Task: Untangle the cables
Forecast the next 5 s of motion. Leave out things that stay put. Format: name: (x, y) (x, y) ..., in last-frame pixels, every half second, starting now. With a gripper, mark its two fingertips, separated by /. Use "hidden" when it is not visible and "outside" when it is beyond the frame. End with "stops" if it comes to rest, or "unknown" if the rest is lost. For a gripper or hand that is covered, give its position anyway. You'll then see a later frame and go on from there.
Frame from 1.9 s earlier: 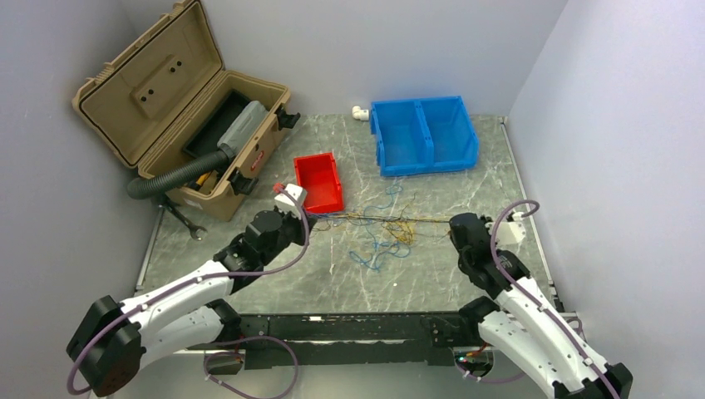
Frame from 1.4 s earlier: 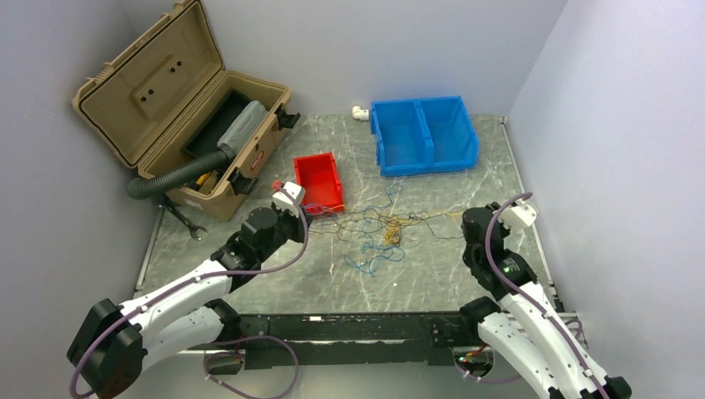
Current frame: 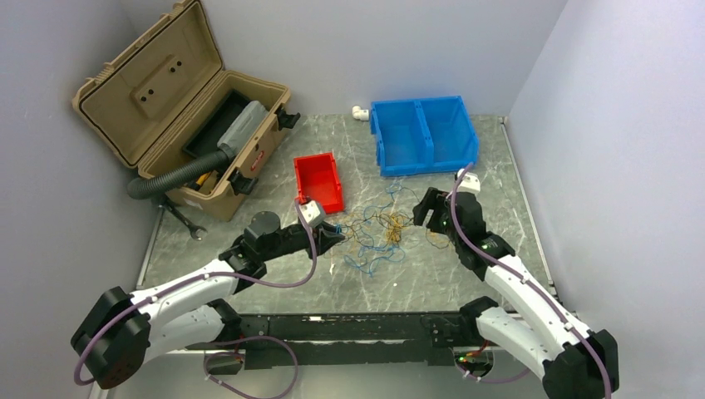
thin blue cable: (370, 252) (371, 253) (371, 254) (381, 255) (385, 253) (386, 252) (387, 252) (392, 248) (388, 240) (358, 228) (335, 215)
thin blue cable: (373, 244) (373, 243) (372, 242) (372, 235) (382, 228) (387, 225) (392, 224) (400, 224) (401, 225) (396, 217) (391, 215)
thin blue cable: (377, 212) (376, 212) (374, 212) (378, 212) (389, 205) (394, 202) (398, 201) (404, 198) (405, 203) (408, 210) (403, 212)
thin yellow cable bundle: (392, 228) (391, 228) (392, 226) (409, 207) (428, 194) (435, 191) (440, 191) (448, 189) (455, 200) (459, 217) (455, 230)
thin black cable: (384, 226) (380, 227) (377, 228) (393, 218) (412, 206) (420, 202) (427, 199) (434, 196) (439, 201) (445, 211) (434, 222)
robot's left gripper: (342, 231)/(345, 237) (344, 236)/(347, 241) (344, 235)/(347, 241) (346, 234)/(349, 241) (353, 233)/(356, 241) (346, 224)/(357, 241) (365, 243)/(375, 261) (386, 255)/(395, 270) (370, 253)/(370, 253) (335, 223)/(335, 223) (320, 194)/(320, 194)
robot's right gripper: (415, 208)/(439, 214) (396, 218)/(422, 221) (388, 235)/(399, 236) (414, 214)/(415, 214) (437, 200)/(437, 200) (445, 191)/(445, 191) (450, 189)/(451, 189) (455, 191)/(455, 191) (466, 198)/(466, 198) (487, 213)/(487, 214) (446, 207)/(472, 223)

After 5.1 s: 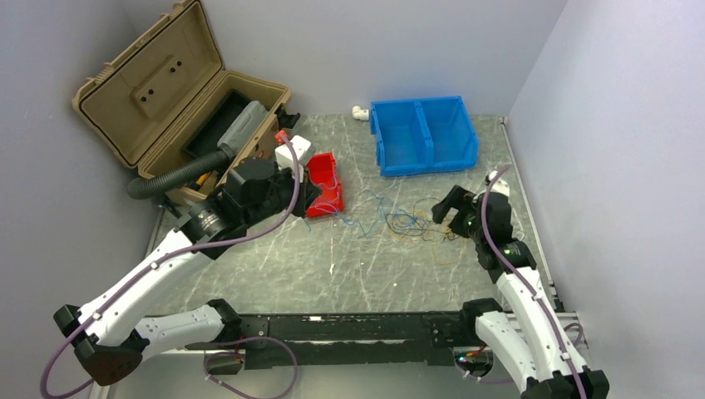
thin blue cable: (332, 213) (331, 218) (317, 189) (303, 159) (312, 167) (314, 176) (316, 179) (316, 184) stops
thin blue cable: (390, 216) (381, 218) (384, 223) (388, 227) (392, 229) stops
thin yellow cable bundle: (454, 233) (467, 233) (470, 231) stops
thin black cable: (431, 225) (445, 222) (449, 222) stops
robot's left gripper: (322, 190)/(322, 190) (338, 198)/(338, 198) (337, 191)/(337, 191) (298, 157)/(298, 157) (314, 160)/(314, 160) (314, 173)/(314, 173) (324, 167)/(324, 167) (328, 177)/(328, 177) (319, 172)/(319, 172) (309, 175)/(327, 172) (307, 194)/(334, 197)
robot's right gripper: (433, 208)/(460, 219) (362, 227)/(380, 209) (360, 217)/(360, 216) (410, 215)/(411, 215) (420, 226)/(420, 226) (420, 226)/(420, 226) (420, 226)/(420, 226) (420, 225)/(421, 225) (420, 226)/(421, 226) (421, 227)/(421, 227) (412, 231)/(412, 231)

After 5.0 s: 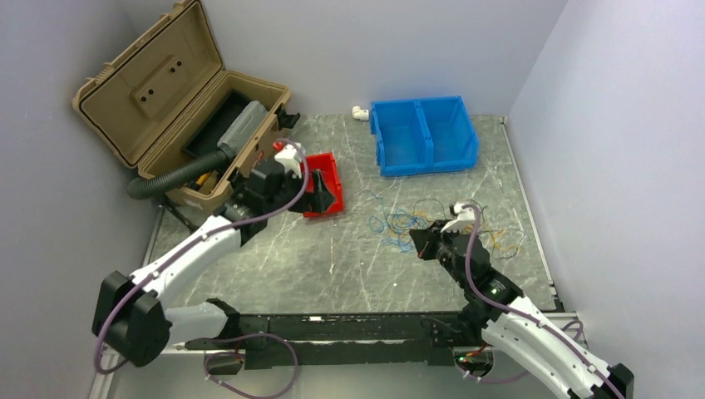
thin blue cable: (392, 231) (382, 235) (376, 233) (366, 233) (352, 231) (343, 231) (330, 224) (322, 207) (316, 194) stops
robot's left gripper: (308, 195)/(334, 198) (325, 214)/(346, 234) (330, 220)/(347, 244) (337, 219)/(352, 245) (342, 216)/(356, 243) (349, 230)/(349, 230) (341, 226)/(341, 226) (339, 198)/(339, 198) (328, 165)/(328, 165) (330, 165)/(330, 165) (326, 179)/(326, 179)
robot's right gripper: (411, 231)/(412, 231) (389, 227)/(390, 227) (387, 212)/(387, 212) (377, 215)/(377, 214) (349, 203)/(349, 203) (348, 203)/(348, 203) (366, 212)/(382, 212) (389, 216)/(407, 215) (401, 225)/(418, 224) stops

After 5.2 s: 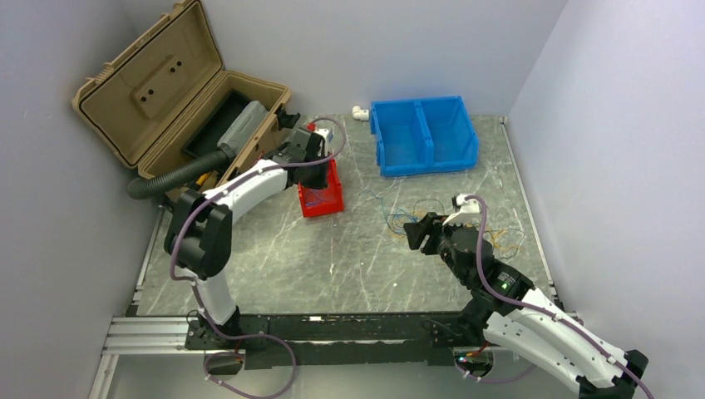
thin yellow cable bundle: (468, 228) (468, 228) (468, 228) (468, 228) (468, 228) (468, 228) (468, 228) (468, 228) (462, 229) (455, 231) (446, 232)
thin black cable: (452, 222) (452, 222) (452, 222) (452, 222) (452, 222) (452, 222) (452, 222) (452, 222) (447, 222) (439, 223) (430, 220)
robot's left gripper: (326, 186)/(326, 186) (309, 190)/(330, 192) (295, 169)/(320, 172) (285, 195)/(313, 198) (288, 201)/(315, 210) (288, 193)/(315, 204) (290, 191)/(316, 203) (303, 195)/(326, 210) (328, 205)/(346, 226) (330, 206)/(348, 228) (332, 209)/(351, 231)
robot's right gripper: (405, 224)/(423, 224) (406, 224)/(424, 224) (402, 225)/(420, 225) (400, 228)/(422, 229) (414, 222)/(436, 227) (410, 221)/(433, 227) (411, 220)/(433, 226) (412, 224)/(434, 231) (419, 222)/(442, 233) (439, 221)/(439, 222) (450, 210)/(450, 210)

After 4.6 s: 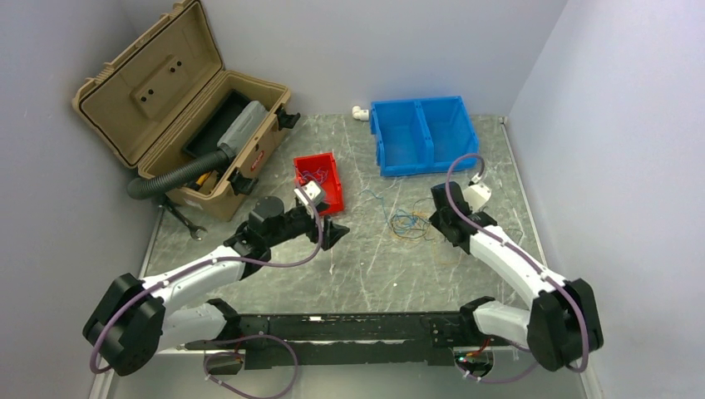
thin blue cable: (395, 214) (398, 214) (402, 216) (403, 216) (402, 215) (383, 210) (352, 203) (326, 198) (327, 203) stops
thin yellow cable bundle: (454, 231) (444, 233) (444, 231) (443, 231) (442, 232) (433, 233) (421, 233) (408, 234) (394, 236) stops
thin black cable: (437, 224) (429, 219) (431, 218) (431, 218) (429, 218) (423, 219) (416, 219) (407, 221) (391, 231) (383, 234) (382, 234)
robot's left gripper: (331, 207)/(349, 229) (334, 209)/(353, 230) (368, 206)/(389, 211) (377, 218)/(393, 217) (386, 211)/(386, 211) (359, 163)/(359, 163) (294, 159)/(294, 159) (262, 159)/(262, 159) (313, 168)/(313, 168) stops
robot's right gripper: (441, 218)/(441, 219) (456, 208)/(456, 209) (473, 216)/(474, 216) (468, 217)/(468, 217) (468, 220)/(469, 220) (477, 230)/(478, 230) (489, 232)/(489, 232) (501, 235)/(502, 235) (418, 212)/(446, 215) (365, 230)/(388, 217) (358, 226)/(382, 213)

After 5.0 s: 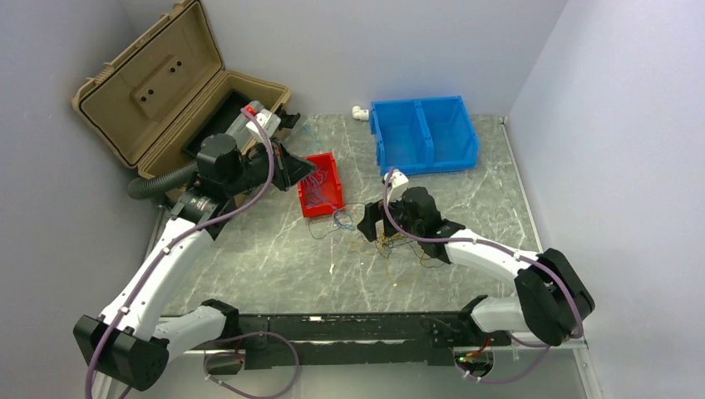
thin blue cable: (327, 204) (329, 200) (332, 192) (326, 187) (323, 186) (322, 190) (320, 195) stops
thin yellow cable bundle: (391, 238) (391, 238) (392, 239) (400, 235) (404, 234) (405, 235) (392, 235) (382, 236) stops
thin black cable: (382, 234) (386, 233) (395, 231) (417, 236) (429, 238) (432, 238) (413, 239) (400, 240) stops
robot's left gripper: (316, 166)/(316, 166) (314, 166)/(314, 166) (303, 163)/(303, 163) (284, 160)/(284, 160) (266, 160)/(266, 160) (258, 162)/(258, 162) (297, 165)/(297, 165) (303, 168)/(303, 168) stops
robot's right gripper: (358, 226)/(382, 213) (359, 228)/(381, 221) (392, 223)/(394, 223) (441, 219)/(442, 220) (460, 220)/(461, 221) (469, 220)/(469, 220) (415, 212)/(438, 213) (367, 218)/(388, 210) (348, 207)/(370, 214) (343, 211)/(364, 219) (353, 214)/(353, 214)

